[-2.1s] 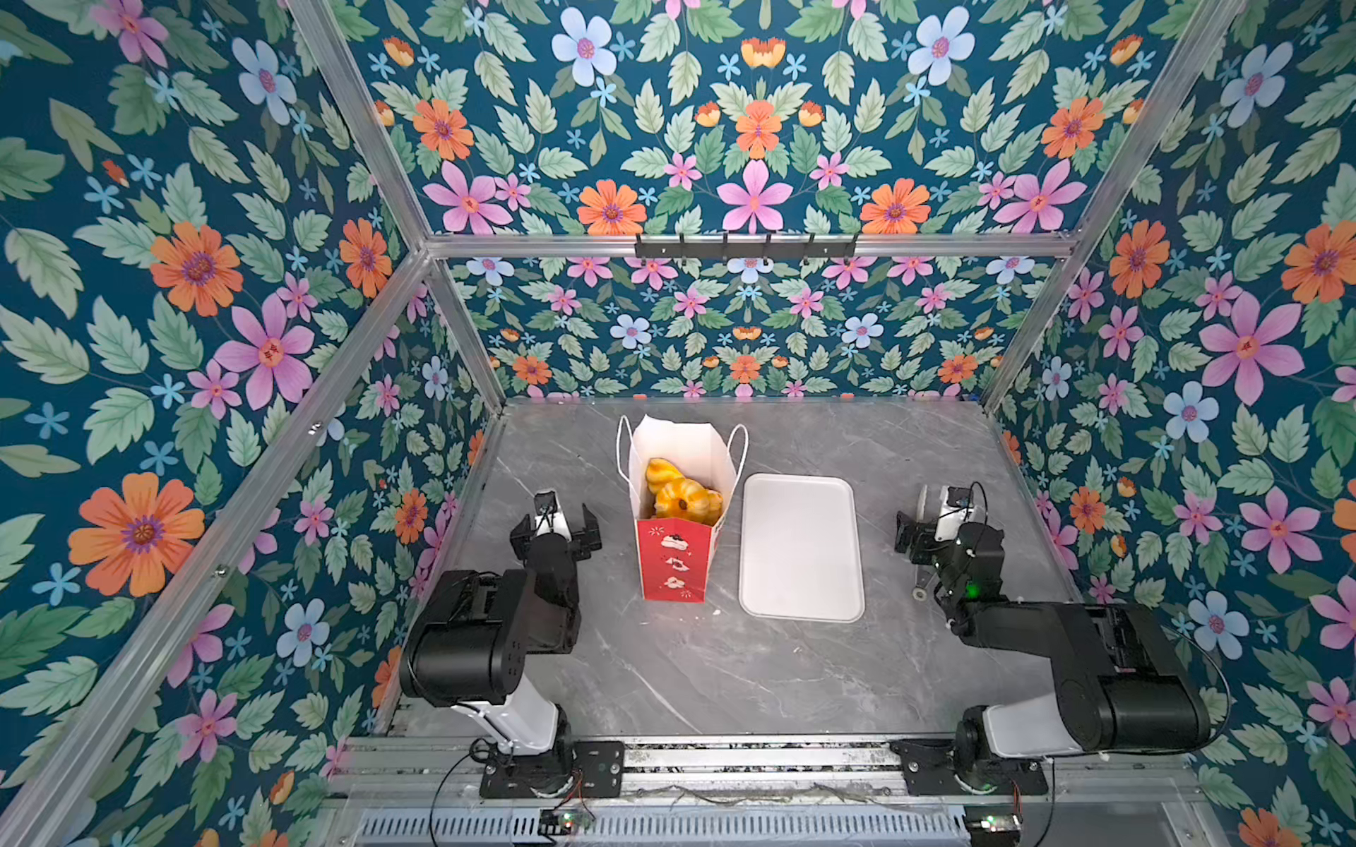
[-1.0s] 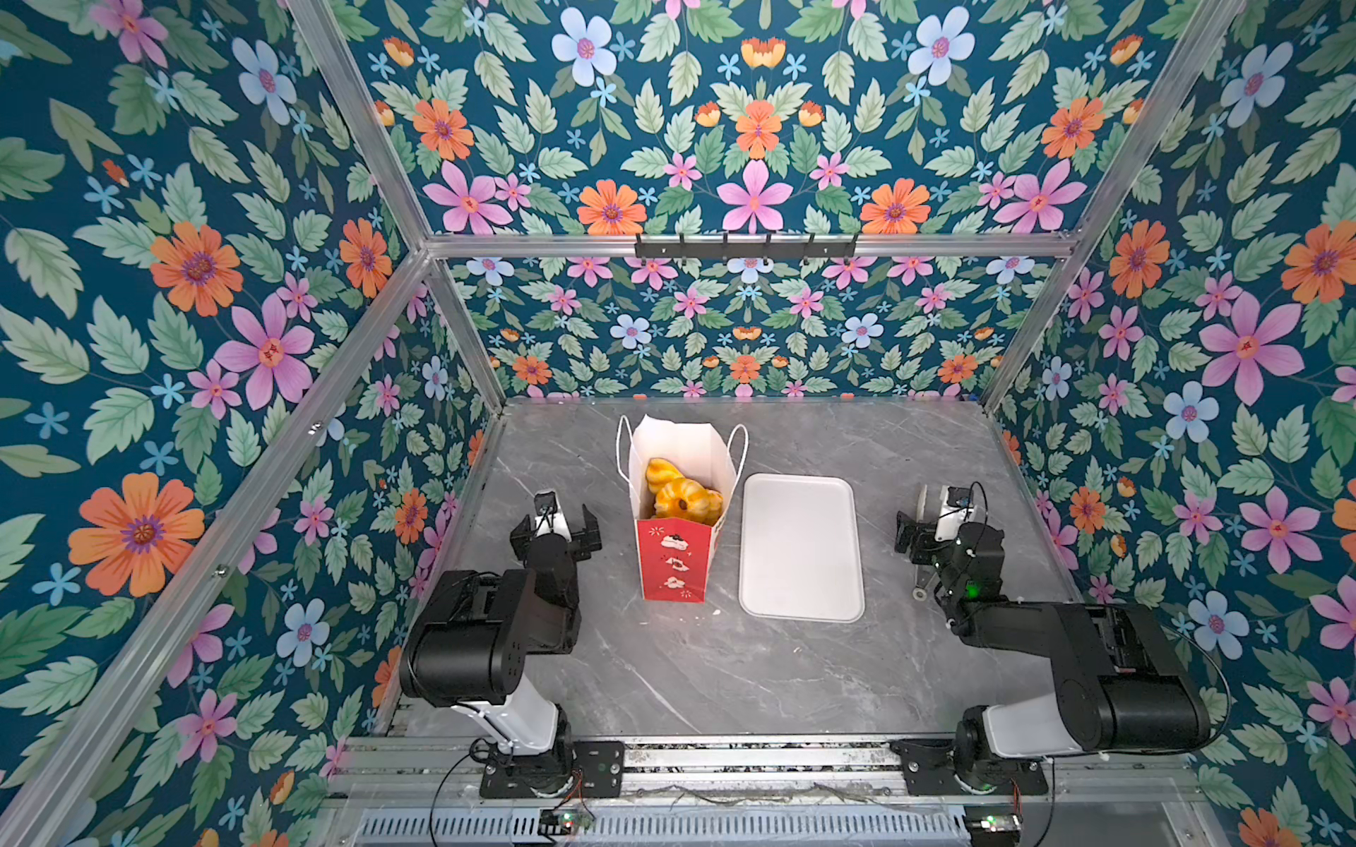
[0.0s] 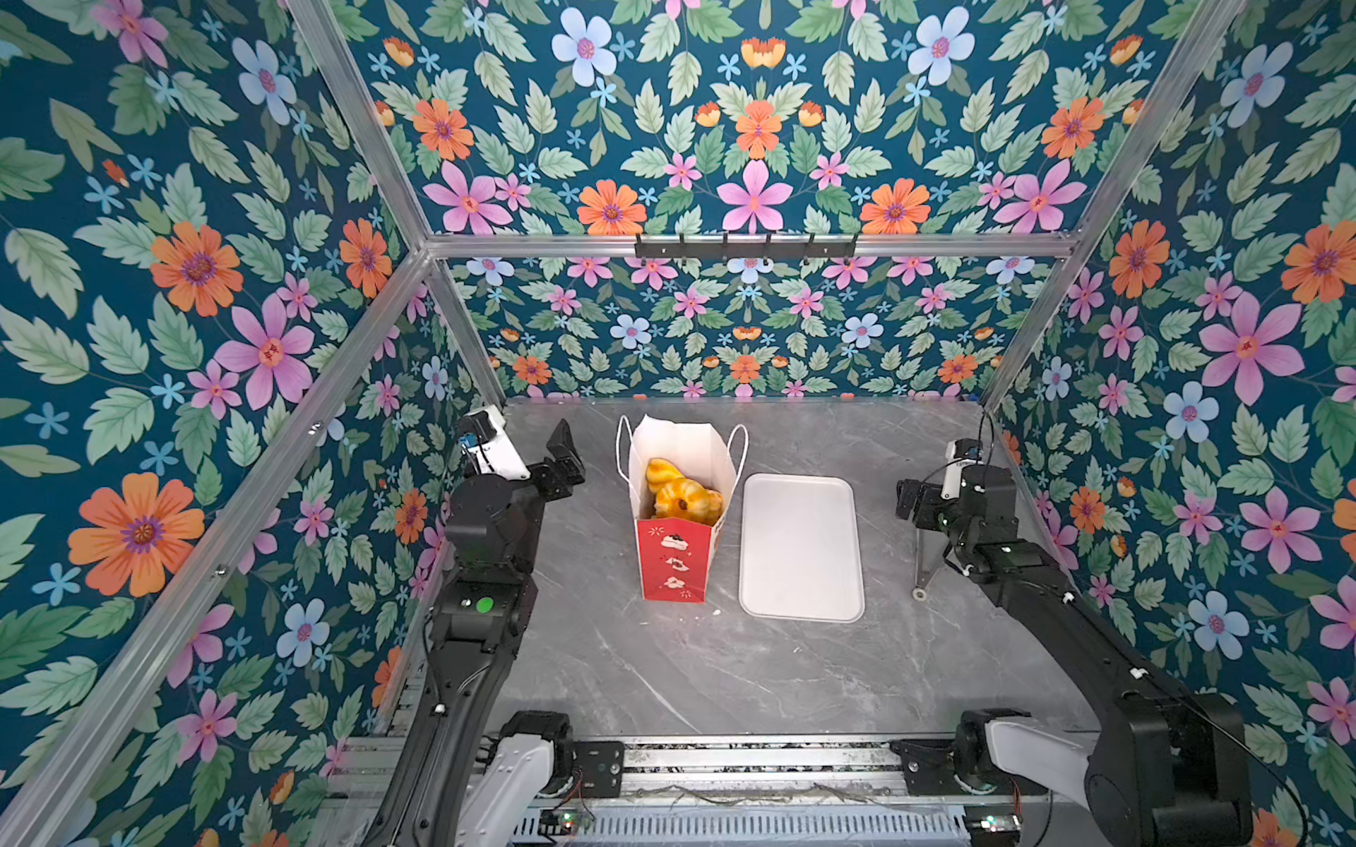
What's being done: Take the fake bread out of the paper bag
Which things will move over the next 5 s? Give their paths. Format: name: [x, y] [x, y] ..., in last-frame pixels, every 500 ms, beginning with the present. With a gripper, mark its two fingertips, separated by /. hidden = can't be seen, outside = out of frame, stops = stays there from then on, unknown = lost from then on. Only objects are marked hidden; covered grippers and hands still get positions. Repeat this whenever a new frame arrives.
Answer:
red and white paper bag: [678, 512] [678, 512] [678, 512] [678, 512] [672, 510] [636, 474] [628, 458] [641, 462] [653, 484] stops
ring-shaped bread: [691, 502] [691, 502] [691, 502] [691, 502] [686, 502] [653, 479] hidden [678, 476] [678, 503] stops
small croissant bread: [663, 474] [663, 474] [663, 474] [663, 474] [661, 472] [636, 466] hidden hidden hidden hidden hidden
robot's left gripper: [512, 438]/[564, 424] [624, 477]/[663, 479] [613, 465]/[650, 464] [622, 469]/[646, 468] [631, 463]/[631, 463] [600, 400]/[600, 400] [631, 398]/[631, 398] [682, 437]/[682, 437] [689, 458]/[689, 458] stops
robot's right gripper: [900, 485]/[952, 493] [887, 497]/[935, 507] [883, 503]/[931, 513] [881, 504]/[928, 515] [880, 503]/[927, 515] [884, 504]/[932, 516] [886, 507]/[935, 519] [910, 526]/[961, 546] [908, 548]/[956, 572] [913, 545]/[949, 561] [909, 541]/[916, 543]

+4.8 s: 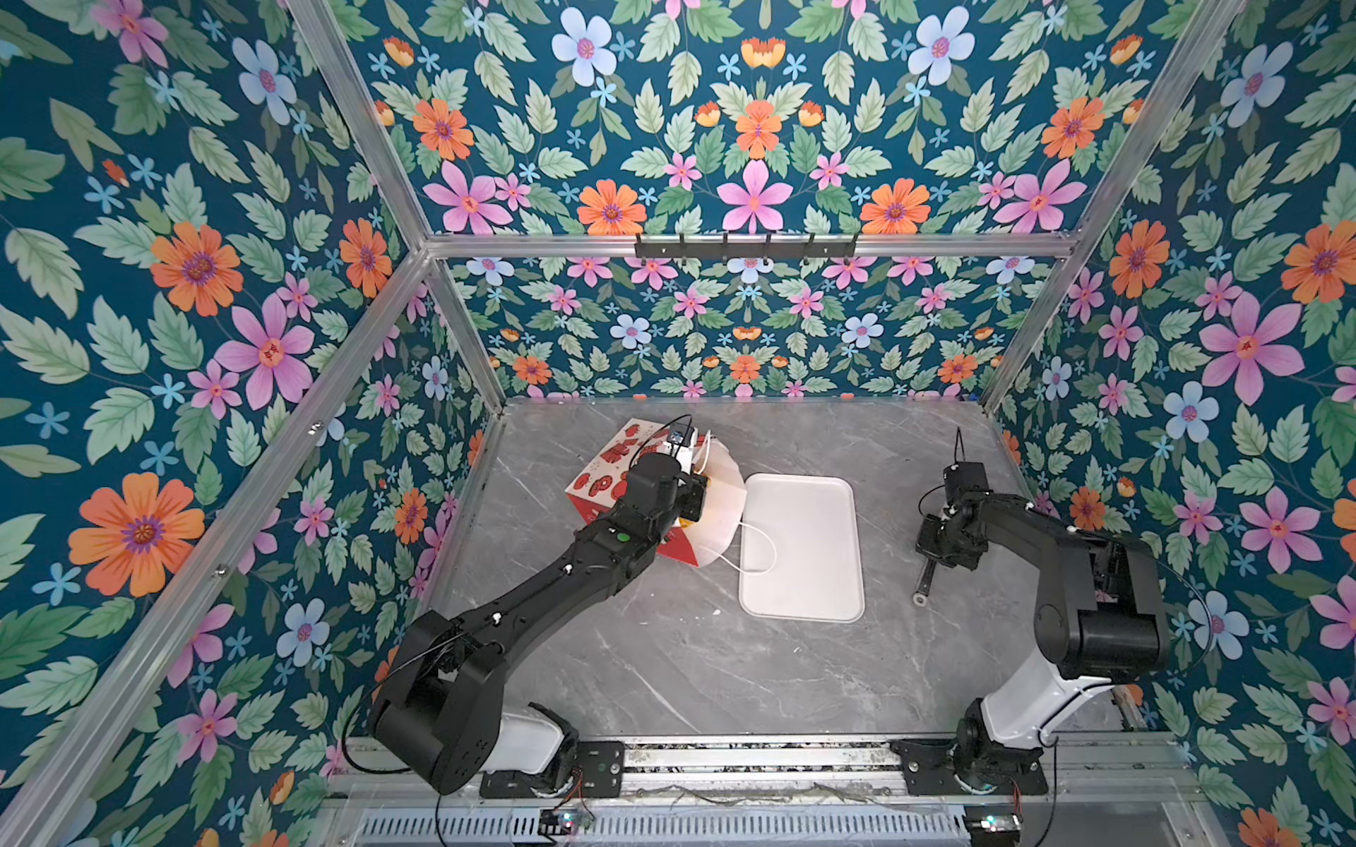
white-tipped tongs: [934, 542] [857, 563] [830, 569] [835, 566] [837, 564] [876, 553] [891, 542] [894, 539] [850, 544] [763, 554] [748, 536]
robot's right gripper: [930, 555]/[933, 556] [842, 539]/[849, 539] [821, 579]/[827, 576] [827, 570]/[835, 566] [826, 572]/[841, 566] [864, 563]/[874, 562] [879, 548]/[895, 548] [881, 548]/[900, 548] [848, 540]/[857, 538] [767, 570]/[776, 562] [750, 546]/[762, 533]

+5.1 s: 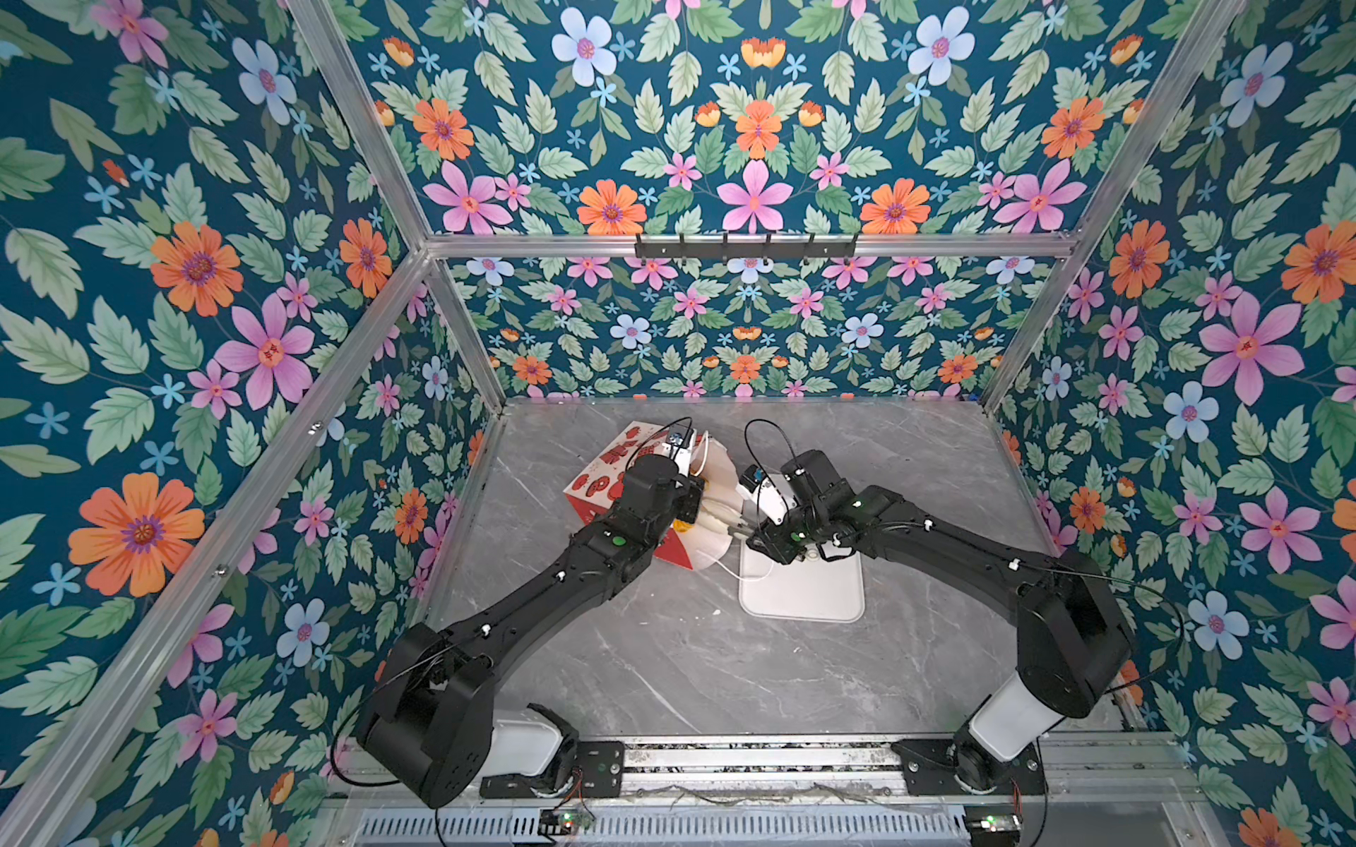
white-tipped tongs: [746, 534] [744, 534] [744, 536] [739, 533] [744, 534] [781, 537] [849, 536] [864, 535] [875, 532] [881, 527] [838, 527]
ring-shaped bread: [678, 510] [678, 510] [678, 510] [678, 510] [682, 510] [714, 508] [784, 500] [803, 503] [817, 503] stops
robot's right gripper: [749, 544]/[762, 531] [747, 546]/[761, 530] [748, 551]/[762, 534] [740, 548]/[755, 532] [747, 542]/[755, 533] [778, 551]/[787, 543] [845, 546]/[856, 546] [856, 535]/[865, 542] [870, 532]/[878, 541] [873, 526]/[886, 540] [859, 517]/[874, 523]

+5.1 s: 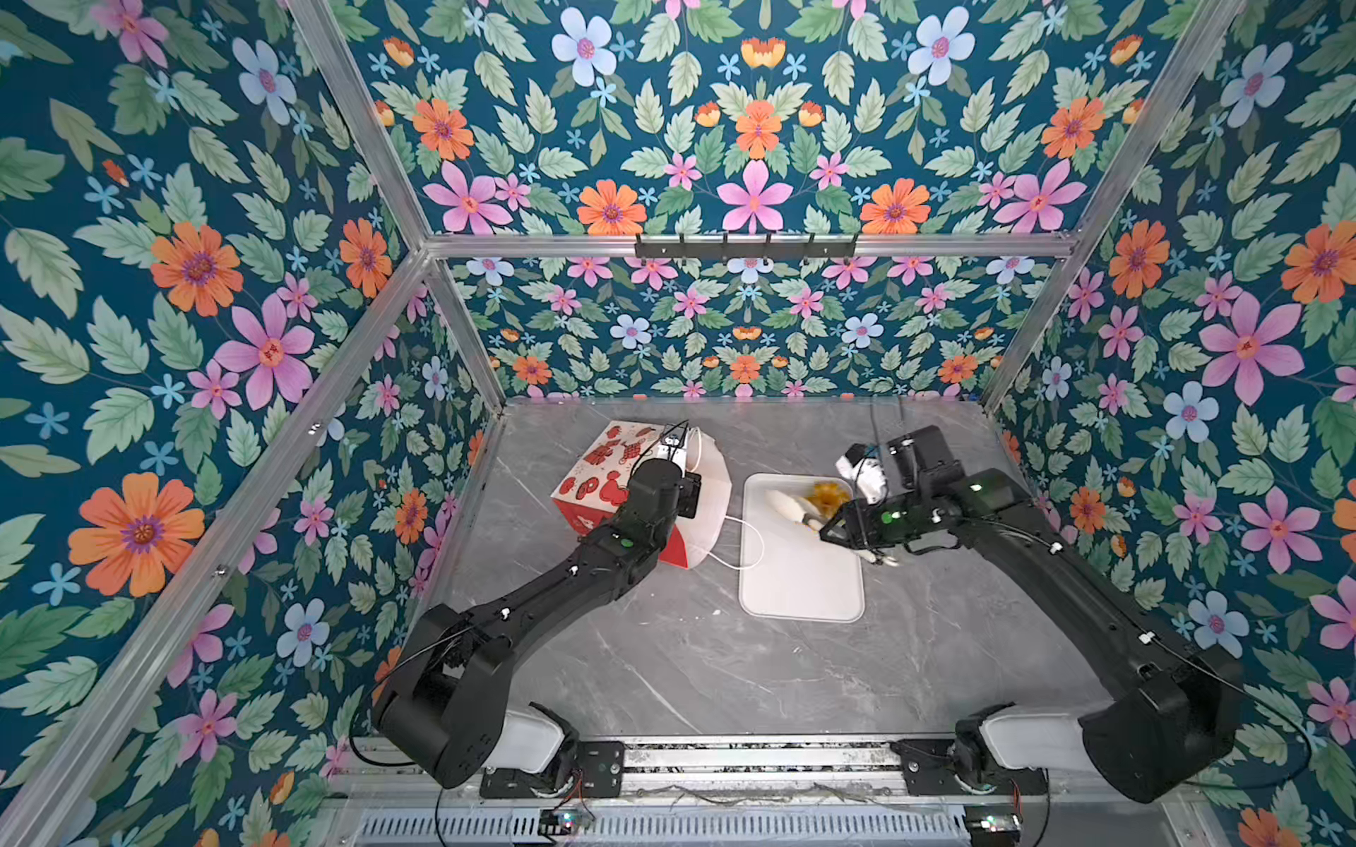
white-tipped tongs: [826, 527] [765, 527] [742, 504] [731, 502] [731, 504] [751, 513] [803, 546] [849, 587] [867, 602] [858, 592] [845, 578]
small croissant bread: hidden hidden hidden hidden hidden hidden [739, 506] [792, 547] [815, 558] stops
robot's right gripper: [822, 535]/[837, 534] [766, 539]/[780, 526] [741, 510]/[756, 493] [732, 513]/[746, 496] [735, 512]/[743, 503] [756, 522]/[764, 515] [800, 556]/[809, 551] [844, 598]/[853, 598] [858, 606]/[868, 610] [869, 605]/[888, 613] [844, 581]/[861, 585]

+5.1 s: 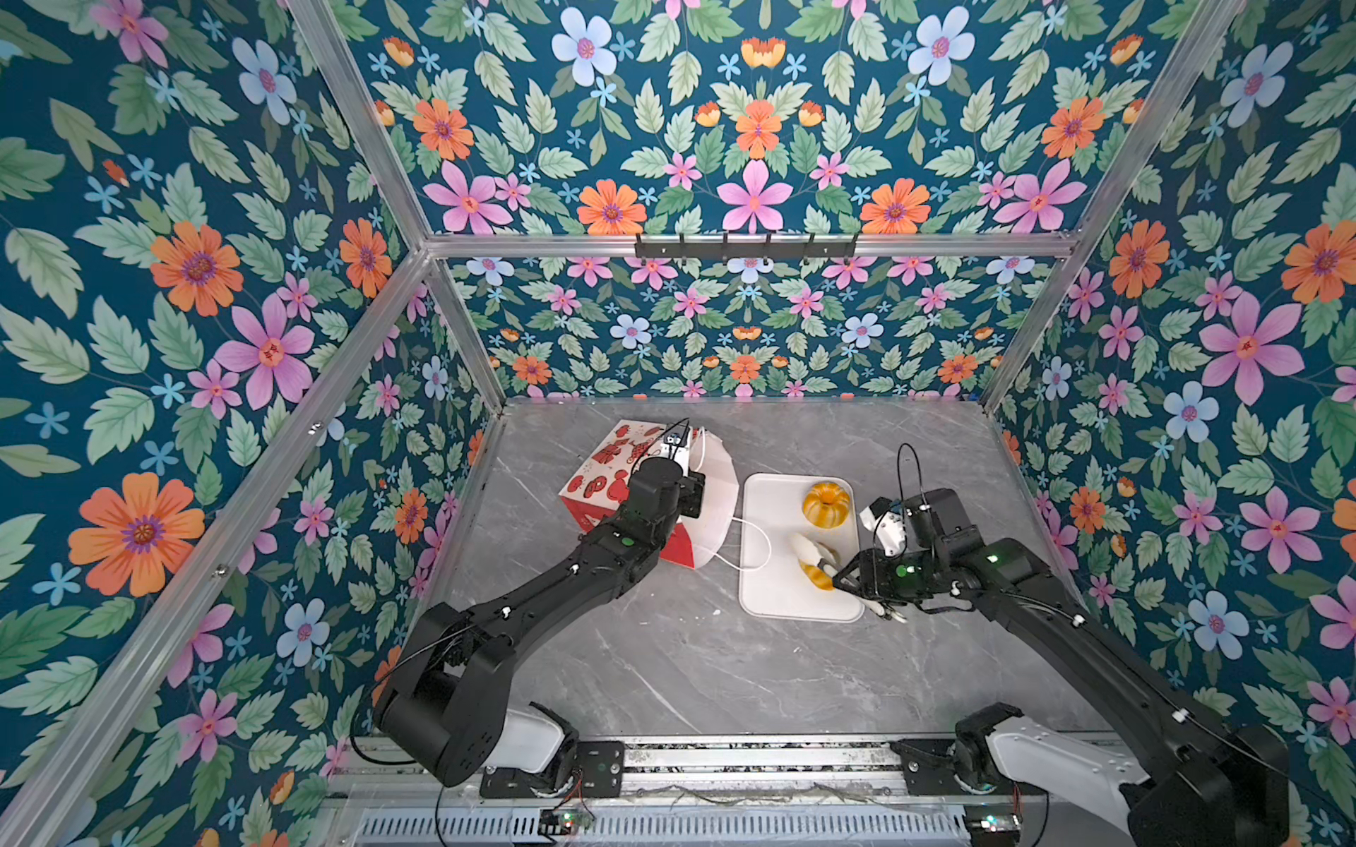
white-tipped tongs: [843, 576] [843, 583] [829, 568] [760, 549] [729, 534] [717, 525] [722, 526] [740, 531] [762, 537] [779, 534] [767, 518]
robot's right gripper: [834, 583]/[850, 586] [834, 592]/[849, 595] [827, 570]/[840, 573] [756, 562]/[770, 559] [731, 544]/[747, 538] [720, 534]/[737, 527] [716, 537]/[725, 533] [730, 538]/[738, 534] [767, 549]/[775, 545] [780, 551]/[788, 549] [767, 524]/[775, 520]

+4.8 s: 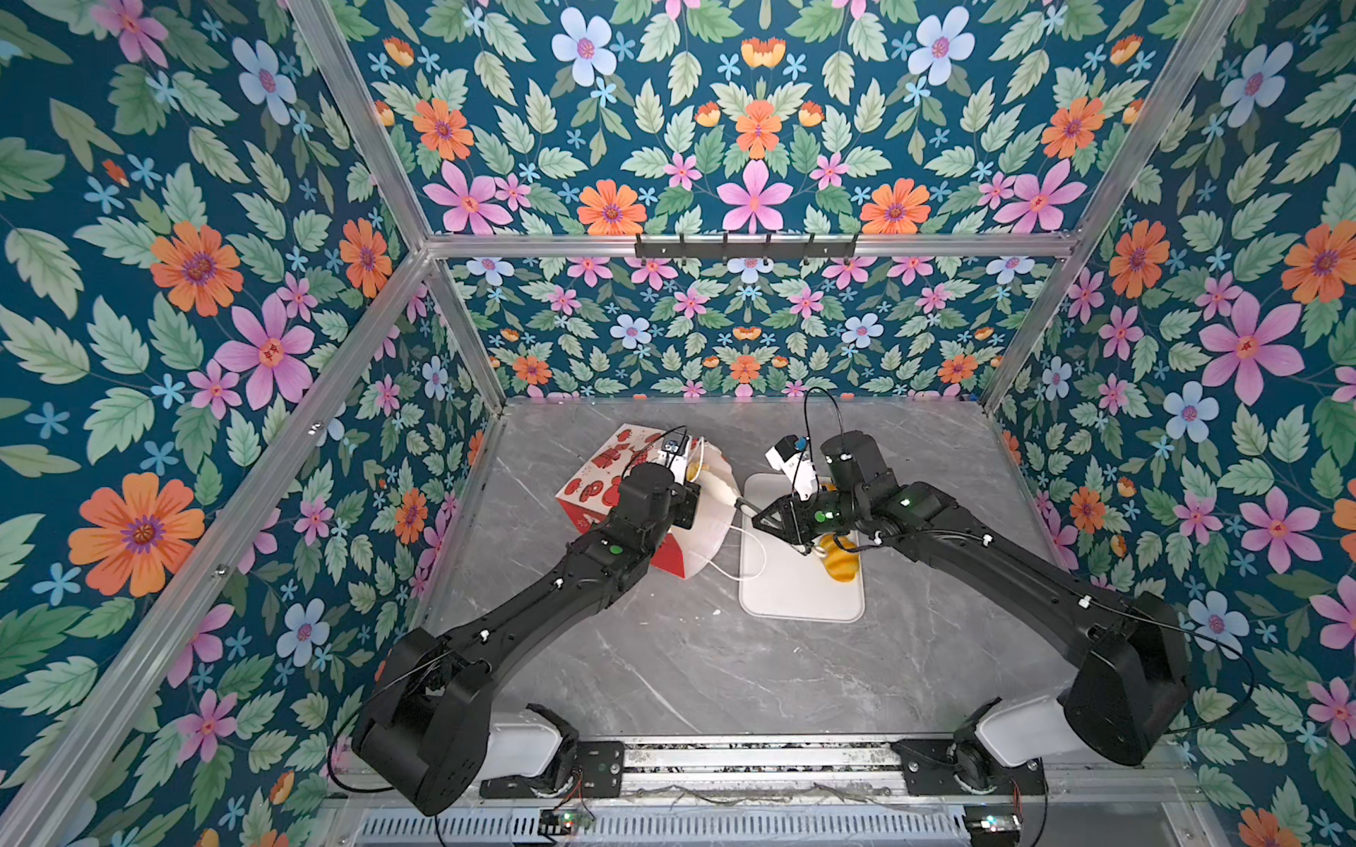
white-tipped tongs: [752, 510] [797, 534] [852, 551] [856, 578] [856, 603] [859, 595] [860, 579] [844, 581] [823, 572] [805, 558] [806, 543]
long striped bread: [665, 470] [703, 485] [773, 491] [786, 519] [790, 534] [794, 533] [794, 538] [789, 538] [786, 535] [786, 530] [791, 523]
robot's right gripper: [754, 521]/[761, 518] [793, 543]/[801, 540] [842, 560]/[851, 557] [843, 586]/[852, 585] [845, 611]/[859, 614] [847, 599]/[867, 602] [849, 587]/[869, 587] [834, 590]/[853, 590] [822, 572]/[840, 571] [798, 569]/[813, 569] [806, 553]/[821, 553]

